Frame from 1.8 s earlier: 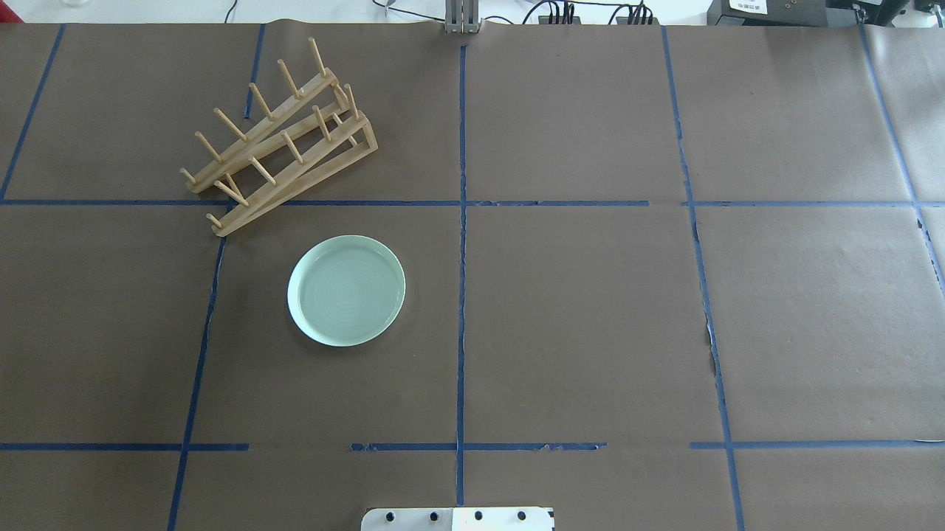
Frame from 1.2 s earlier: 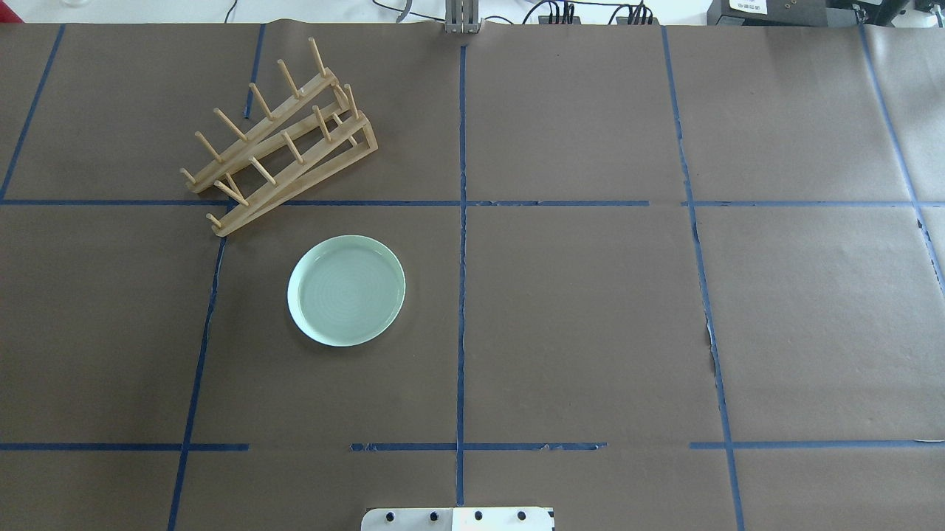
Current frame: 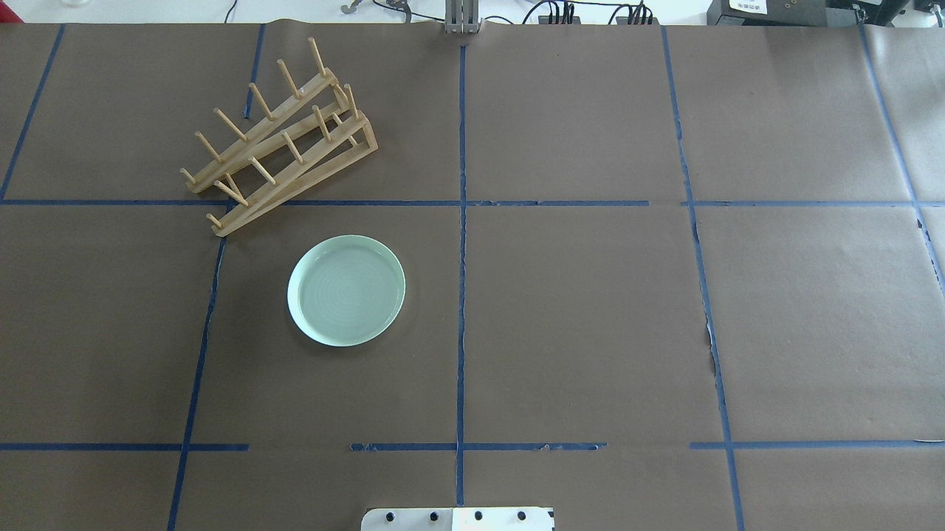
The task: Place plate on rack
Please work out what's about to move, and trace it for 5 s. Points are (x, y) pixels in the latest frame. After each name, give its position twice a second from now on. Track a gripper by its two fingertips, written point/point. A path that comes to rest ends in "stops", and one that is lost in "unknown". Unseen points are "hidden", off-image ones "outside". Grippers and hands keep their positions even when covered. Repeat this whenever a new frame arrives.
pale green plate: (345, 291) (345, 291) (345, 291) (345, 291) (345, 291) (345, 291) (348, 287) (352, 282) (365, 261) (372, 156) (316, 59)
robot's left gripper: outside outside/(28, 204) (169, 233)/(225, 217) (314, 262)/(369, 249) (369, 292)/(419, 283) (375, 288)/(420, 286) (382, 300)/(421, 299) (400, 298)/(408, 298) (416, 238)/(418, 238) (412, 108)/(413, 107) outside

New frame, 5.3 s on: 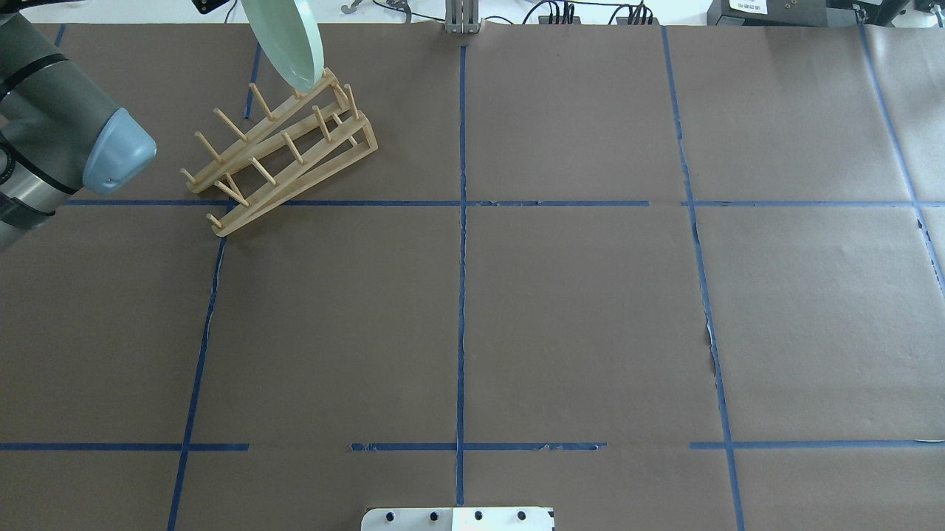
pale green plate: (282, 27) (286, 21) (294, 16) (299, 31) (305, 53) (309, 64) (316, 70) stops
robot's left gripper: outside outside outside outside (306, 14)/(306, 12) (307, 26)/(308, 24) (308, 33)/(309, 30) (300, 41)/(317, 5) (179, 34)/(229, 1) outside/(16, 43) outside

